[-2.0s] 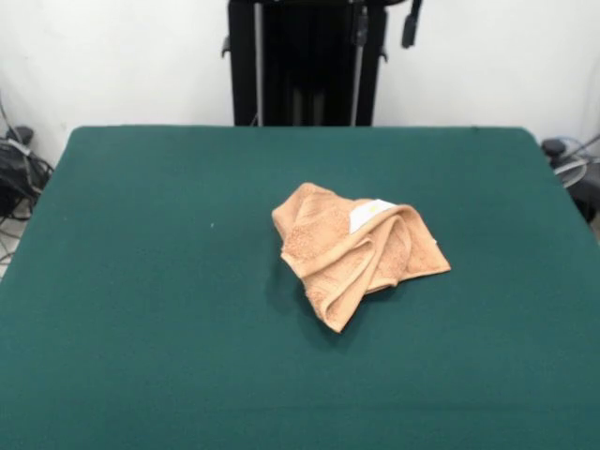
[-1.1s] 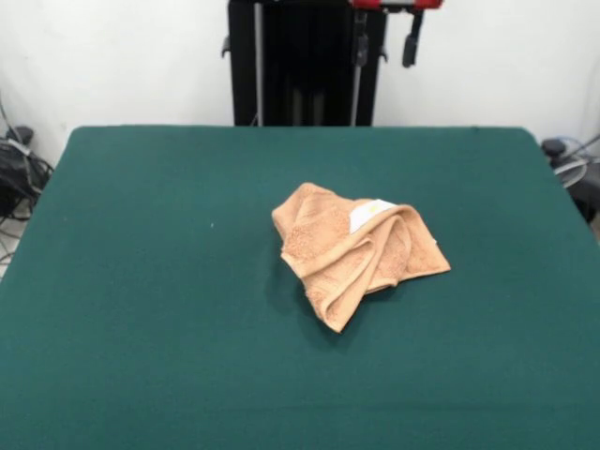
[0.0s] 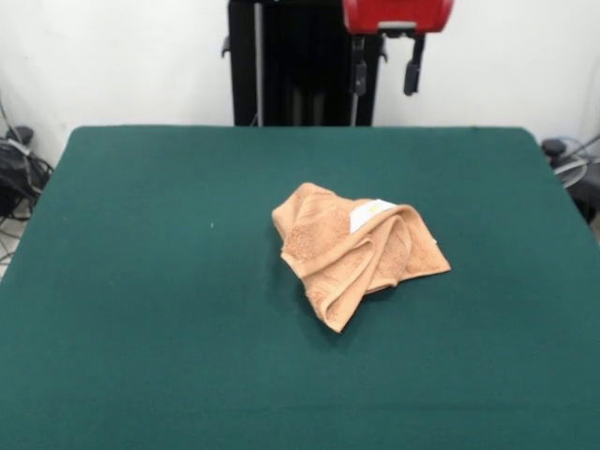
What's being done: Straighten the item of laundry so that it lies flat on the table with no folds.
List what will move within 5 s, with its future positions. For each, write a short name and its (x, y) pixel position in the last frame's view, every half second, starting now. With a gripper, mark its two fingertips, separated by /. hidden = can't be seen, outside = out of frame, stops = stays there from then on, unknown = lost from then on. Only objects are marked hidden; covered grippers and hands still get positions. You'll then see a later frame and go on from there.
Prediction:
gripper: (359, 94)/(410, 95) (358, 109)/(410, 109) (364, 127)/(416, 127) (362, 127)/(416, 127) (344, 129)/(398, 129) (325, 139)/(379, 140) (300, 163)/(352, 164) (298, 185)/(348, 186) (304, 184)/(352, 185) (303, 181)/(352, 182) (306, 184)/(357, 184)

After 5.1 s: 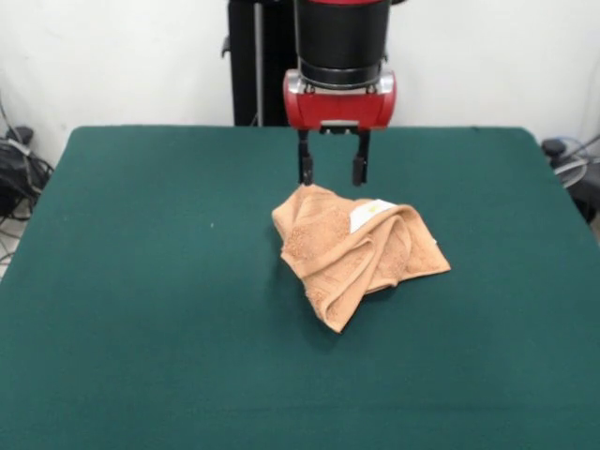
gripper: (307, 185)/(358, 185) (302, 201)/(356, 202) (303, 231)/(358, 231) (316, 265)/(373, 264) (332, 273)/(388, 272) (331, 261)/(388, 260) (325, 255)/(380, 253) (320, 258)/(373, 256) (311, 271)/(361, 271) (316, 262)/(363, 262) (317, 268)/(364, 267)

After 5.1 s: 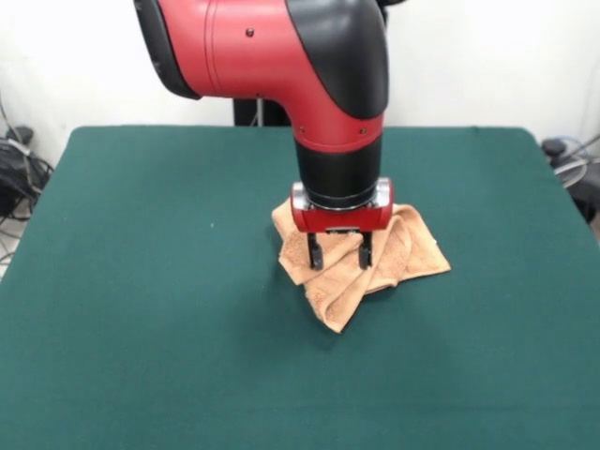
gripper: (317, 269)/(365, 268) (314, 266)/(363, 265) (309, 262)/(360, 261) (302, 260)/(352, 260) (294, 259)/(344, 259) (301, 264)/(349, 263) (304, 265)/(352, 265) (305, 266)/(352, 266) (311, 268)/(358, 267) (329, 270)/(376, 267) (335, 269)/(382, 266)

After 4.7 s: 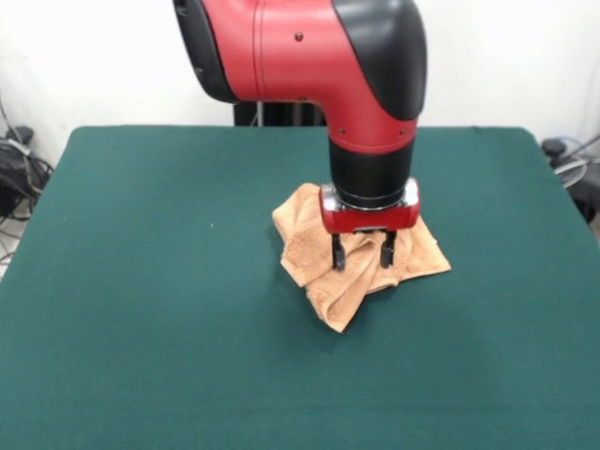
gripper: (339, 270)/(386, 267) (332, 268)/(379, 266) (322, 251)/(373, 249) (301, 245)/(352, 245) (282, 241)/(332, 241) (282, 248)/(330, 249) (290, 261)/(335, 261) (295, 266)/(340, 266) (297, 269)/(342, 269) (296, 272)/(341, 271) (297, 274)/(339, 274)

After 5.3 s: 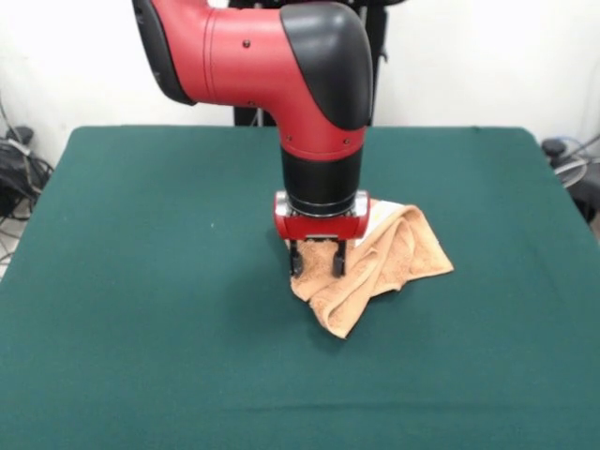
orange towel: (356, 255) (357, 255) (357, 256) (357, 254) (357, 246) (361, 229) (366, 194) (397, 148) (469, 134) (489, 152) (454, 180)
gripper: (297, 276)/(337, 276) (301, 276)/(333, 277) (306, 276)/(327, 278) (310, 262)/(331, 264) (323, 220)/(344, 222) (341, 158)/(364, 160) (356, 98)/(382, 100) (394, 31)/(424, 33) (487, 2)/(520, 3) (523, 19)/(557, 17) (470, 56)/(501, 56)

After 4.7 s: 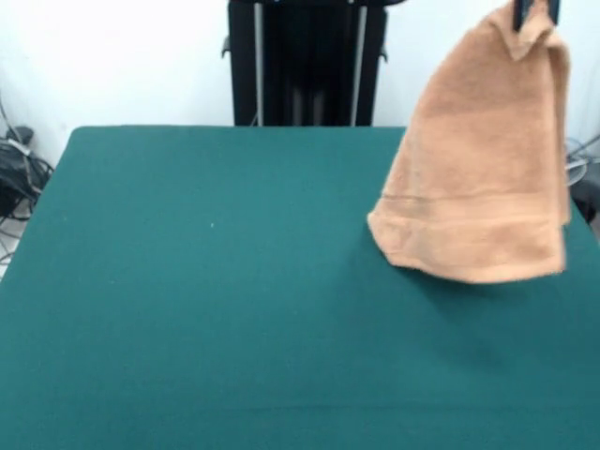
orange towel: (483, 161) (441, 188) (394, 217) (352, 243) (345, 255) (341, 255) (329, 252) (293, 259) (257, 269) (233, 277) (218, 291)
gripper: (518, 29)/(552, 25) (450, 68)/(480, 69) (391, 114)/(417, 118) (354, 164)/(378, 167) (337, 192)/(361, 194) (300, 196)/(324, 199) (244, 199)/(269, 204) (193, 200)/(220, 208) (156, 198)/(185, 207) (131, 201)/(163, 210) (118, 219)/(181, 224)

